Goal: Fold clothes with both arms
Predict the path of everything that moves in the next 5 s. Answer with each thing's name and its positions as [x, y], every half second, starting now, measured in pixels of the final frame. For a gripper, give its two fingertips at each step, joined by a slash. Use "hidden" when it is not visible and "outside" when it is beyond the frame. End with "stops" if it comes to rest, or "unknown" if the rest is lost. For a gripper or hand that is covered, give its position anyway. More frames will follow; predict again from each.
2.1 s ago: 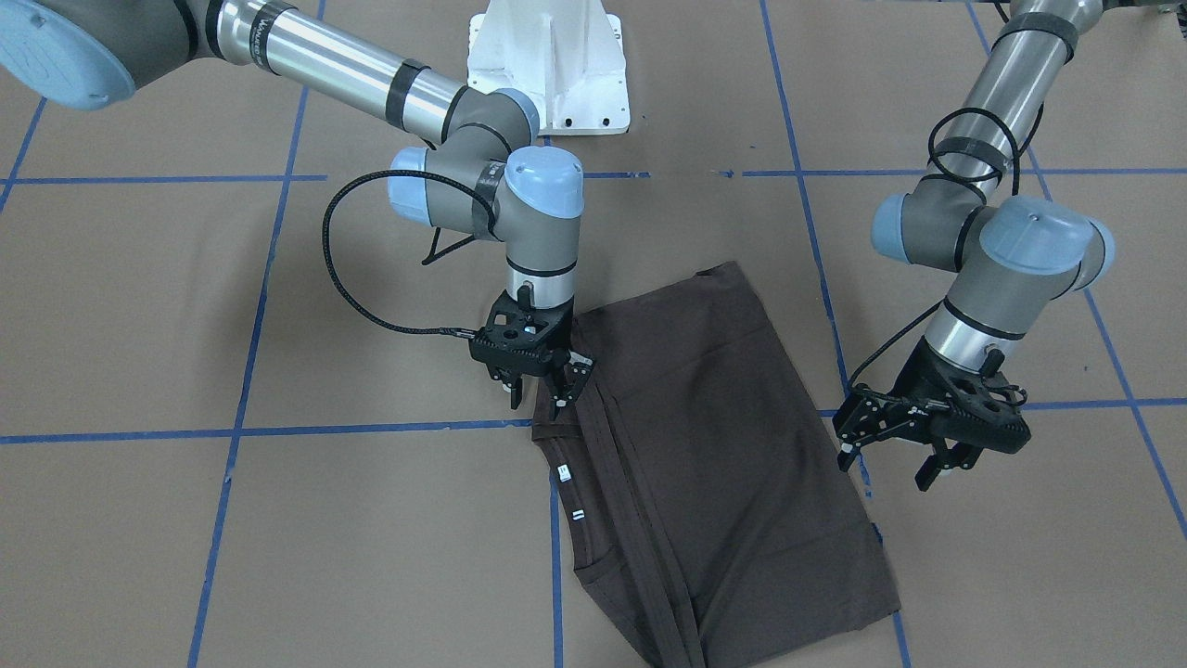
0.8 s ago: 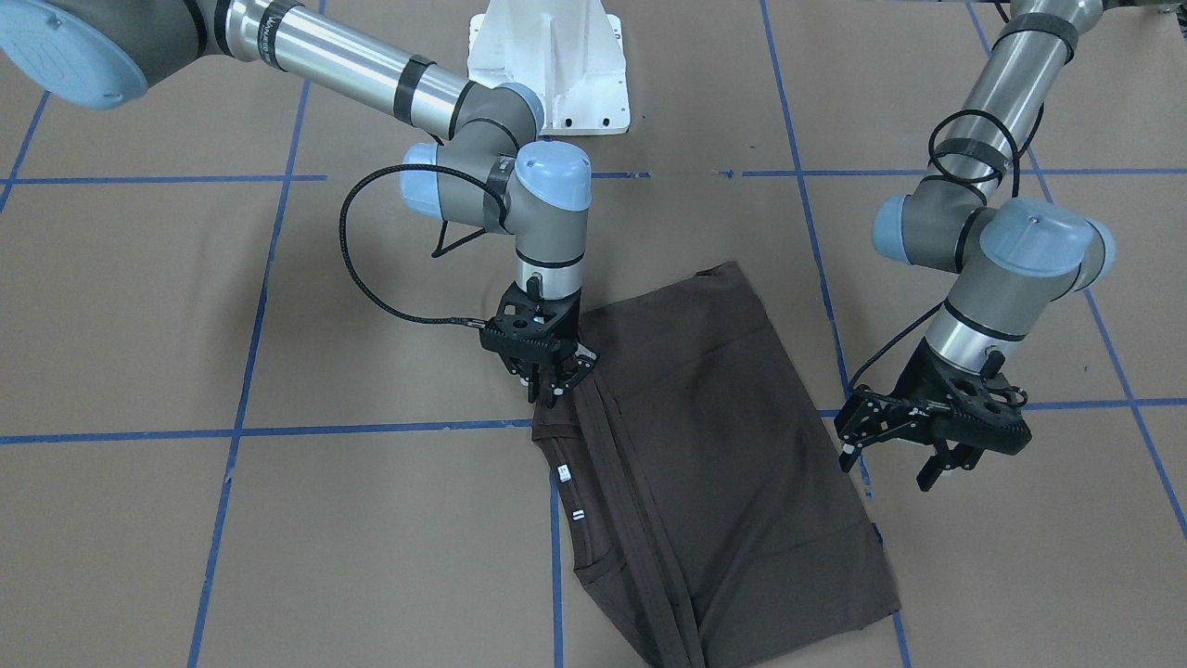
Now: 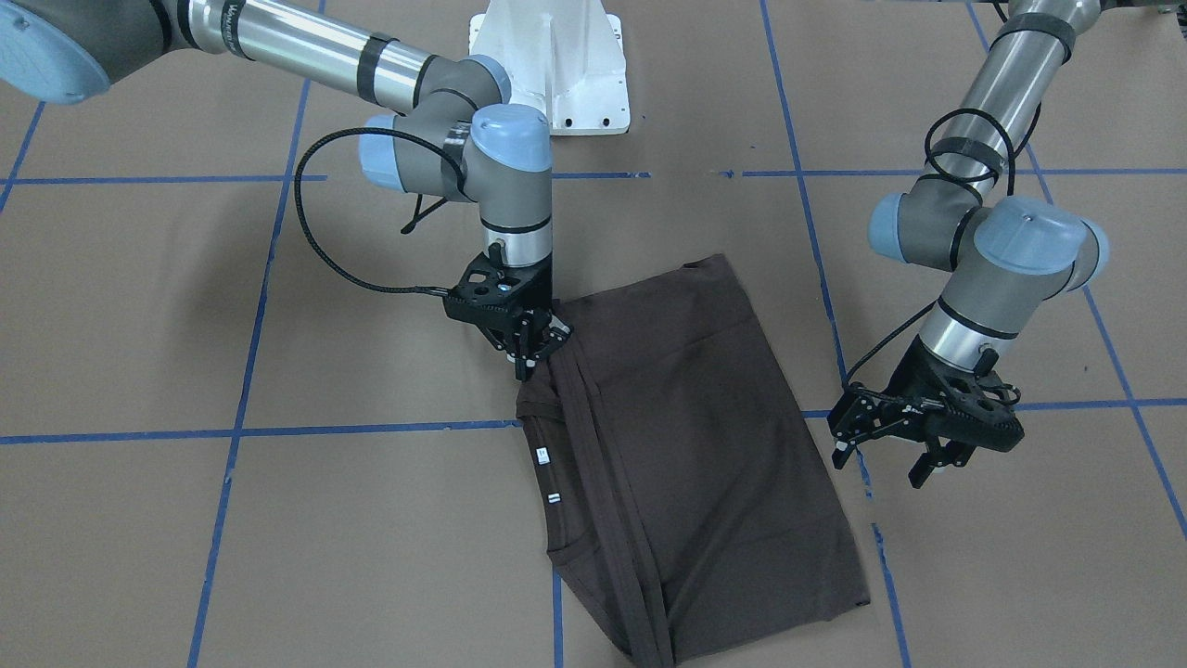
dark brown T-shirt: [688, 462] [609, 417] [574, 394] [545, 374] stops
robot's right gripper: [527, 378]/[526, 378] [467, 314]/[466, 314] [423, 286]/[422, 286] [428, 265]/[401, 264] [471, 222]/[412, 231] [483, 208]/[433, 219] [469, 217]/[448, 222] [469, 218]/[449, 223] [466, 219]/[451, 223] [460, 220]/[460, 220] [446, 228]/[446, 228]

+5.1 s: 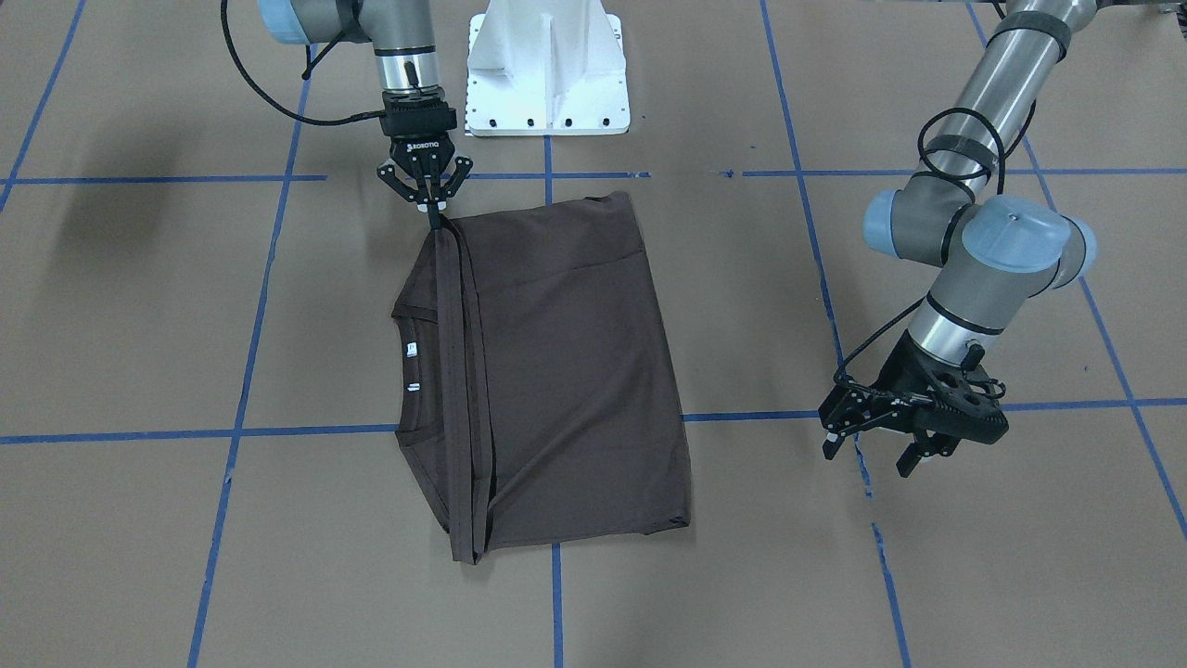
robot's left gripper: [896, 472]/[828, 455] [896, 472]/[828, 455] [891, 470]/[822, 453] [849, 446]/[783, 427] [740, 337]/[679, 320] [658, 215]/[608, 211] [624, 178]/[590, 179] [621, 180]/[589, 181] [627, 194]/[596, 195] stops
robot's right gripper: [437, 229]/[437, 229] [400, 223]/[400, 223] [404, 215]/[401, 215] [431, 199]/[391, 203] [427, 201]/[369, 208] [419, 210]/[363, 215] stops

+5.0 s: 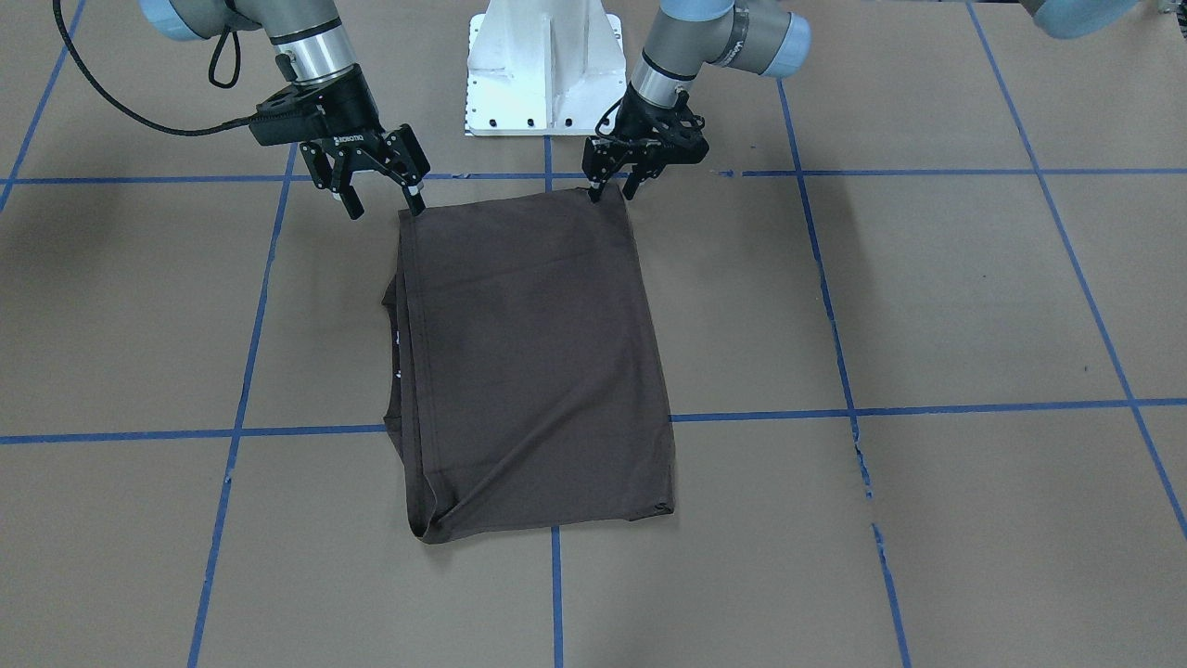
dark brown T-shirt: [527, 364] [527, 364] [527, 364] [527, 364] [527, 364] [527, 364] [527, 364] [527, 364] [527, 364] [529, 316] [532, 251]
robot's left gripper: [624, 198]/[592, 200] [619, 198]/[588, 200] [606, 202]/[596, 202] [600, 200]/[598, 200] [599, 200]/[597, 200] [598, 199]/[596, 199] [598, 198]/[596, 198] [598, 199]/[596, 199] [598, 199]/[597, 199] [590, 173]/[589, 173] [597, 77]/[596, 77]
robot's right gripper: [418, 215]/[362, 219] [419, 215]/[363, 219] [418, 217]/[362, 220] [436, 229]/[387, 221] [465, 231]/[425, 211] [462, 240]/[423, 218] [463, 234]/[423, 213] [459, 238]/[429, 221] [444, 236]/[442, 234] [458, 212]/[455, 210] [448, 118]/[445, 117]

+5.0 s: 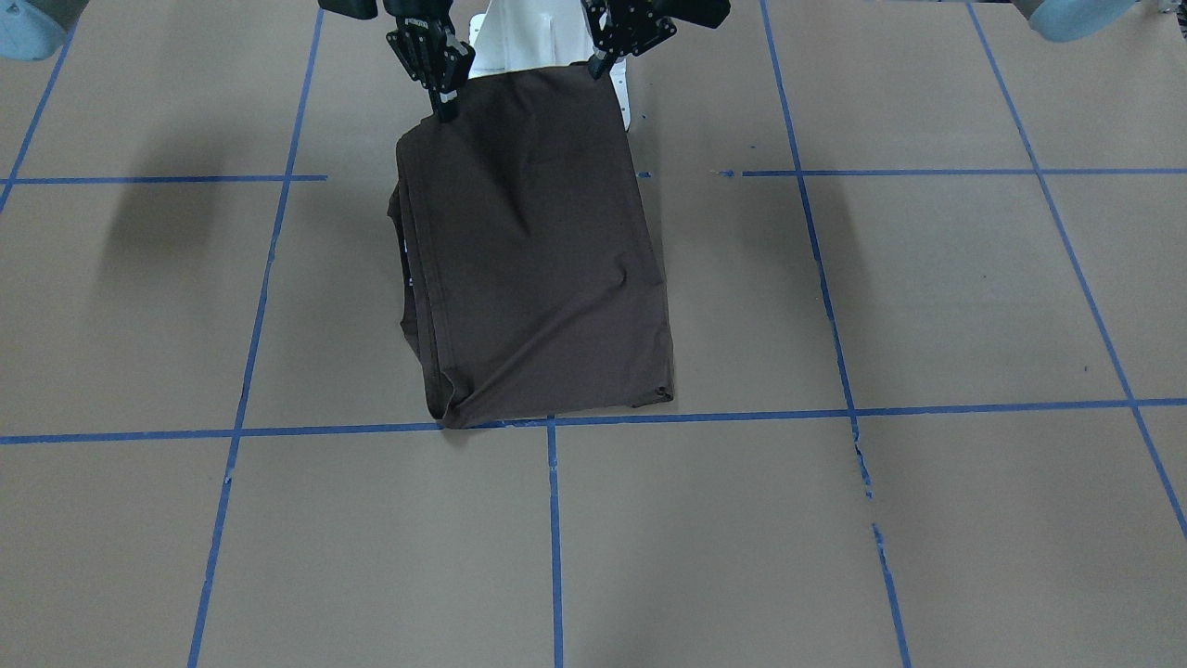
dark brown T-shirt: [532, 250] [535, 271] [538, 291] [541, 311] [542, 312] [542, 312] [542, 312] [542, 312] [542, 312] [541, 313] [539, 322]
robot's left gripper: [596, 80]/[595, 80] [619, 102]/[618, 102] [639, 196]/[637, 195] [647, 286]/[645, 286] [652, 314]/[650, 314] [666, 318]/[637, 318] [697, 302]/[632, 294] [702, 300]/[636, 291] stops
robot's right gripper: [449, 121]/[446, 120] [462, 141]/[459, 140] [474, 230]/[471, 229] [468, 286]/[465, 284] [483, 322]/[480, 320] [496, 331]/[475, 322] [544, 288]/[483, 278] [551, 278]/[488, 276] [535, 296]/[473, 293] [521, 332]/[455, 327] [471, 430]/[399, 416]

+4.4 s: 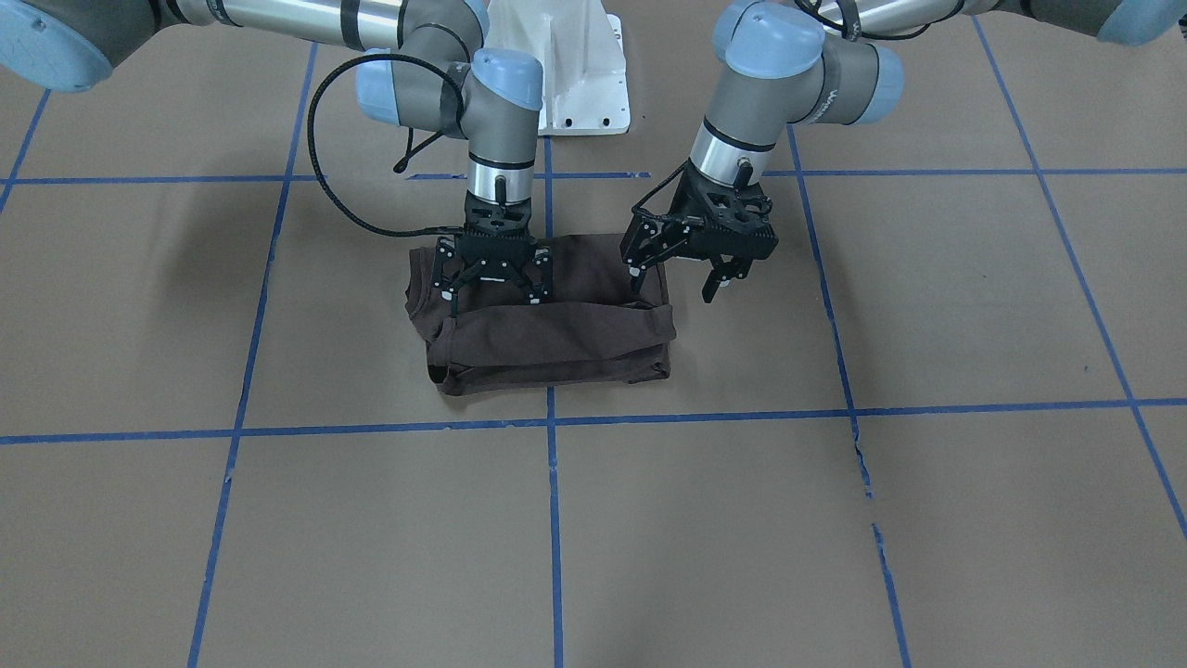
dark brown T-shirt: [542, 312] [540, 320] [538, 328] [538, 328] [538, 328] [538, 328] [538, 328] [538, 328] [538, 328] [537, 334] [536, 339]
robot's left gripper: [702, 300]/[637, 291] [706, 298]/[641, 289] [709, 293]/[644, 285] [709, 292]/[645, 284] [723, 292]/[658, 280] [738, 295]/[674, 281] [739, 296]/[675, 282] [739, 296]/[675, 282] [739, 295]/[675, 282] [738, 295]/[674, 282] [725, 308]/[662, 299]
robot's right gripper: [522, 323]/[457, 319] [482, 417]/[411, 404] [459, 456]/[383, 443] [527, 408]/[456, 401] [520, 397]/[471, 391] [505, 394]/[463, 389] [507, 388]/[469, 383] [489, 385]/[488, 385] [473, 404]/[471, 404] [447, 427]/[444, 427] [474, 436]/[417, 427]

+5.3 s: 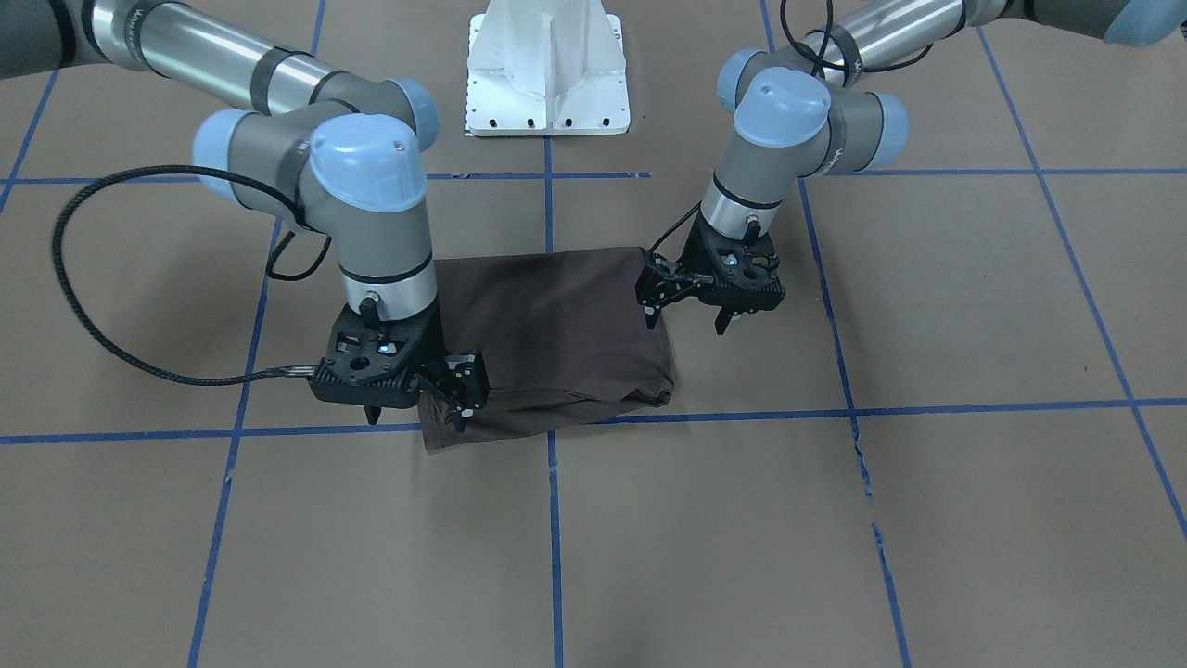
robot's left gripper: [715, 331]/[652, 325] [708, 361]/[645, 361] [694, 376]/[632, 379] [715, 393]/[652, 399] [734, 404]/[671, 411] [766, 391]/[696, 390] [861, 297]/[785, 284] [1069, 276]/[986, 259] outside/[1152, 243] outside outside
robot's right gripper: [458, 426]/[379, 419] [416, 397]/[334, 394] [411, 396]/[330, 393] [408, 397]/[326, 393] [409, 394]/[328, 391] [402, 384]/[320, 380] [252, 384]/[155, 390] outside outside outside outside

